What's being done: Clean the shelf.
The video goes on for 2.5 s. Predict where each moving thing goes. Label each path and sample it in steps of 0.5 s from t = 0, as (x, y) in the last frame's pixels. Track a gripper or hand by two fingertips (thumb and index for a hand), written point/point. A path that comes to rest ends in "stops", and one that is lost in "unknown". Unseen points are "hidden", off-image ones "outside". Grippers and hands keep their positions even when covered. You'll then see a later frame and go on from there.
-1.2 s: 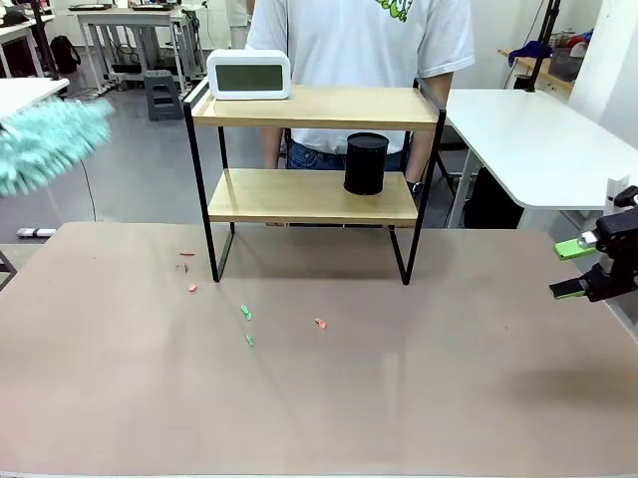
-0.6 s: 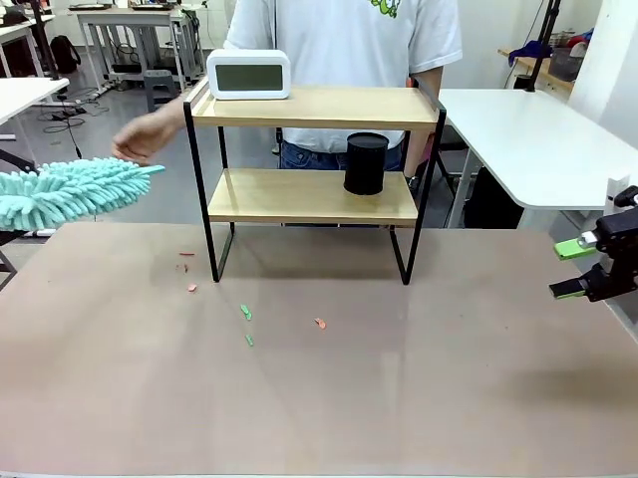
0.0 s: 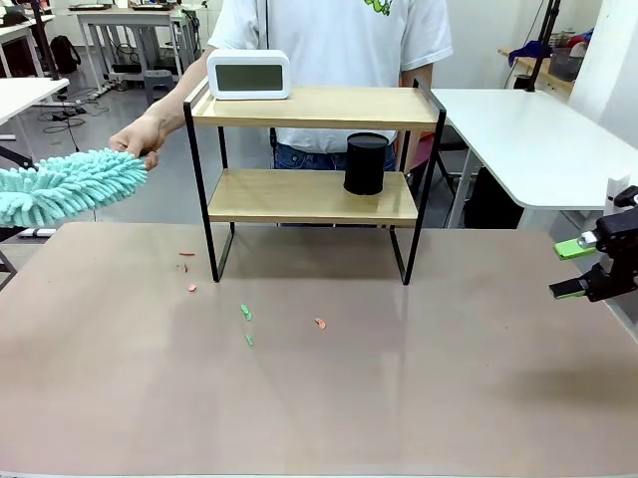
turquoise fluffy duster: (62, 189) (66, 183) (118, 141) (226, 53) (280, 58) (281, 60)
hand on the left: (131, 156)/(116, 153) (133, 149)/(119, 145) (159, 133)/(152, 135) (238, 107)/(235, 114) (279, 110)/(286, 118) (280, 112)/(288, 121)
hand on the right: (391, 206)/(393, 222) (391, 206)/(393, 222) (391, 207)/(393, 223) (385, 209)/(387, 224) (379, 210)/(381, 225) (378, 211)/(380, 225)
robot's left gripper: (75, 184)/(76, 196) (63, 157)/(70, 215) (86, 156)/(97, 210) (137, 206)/(149, 252) stops

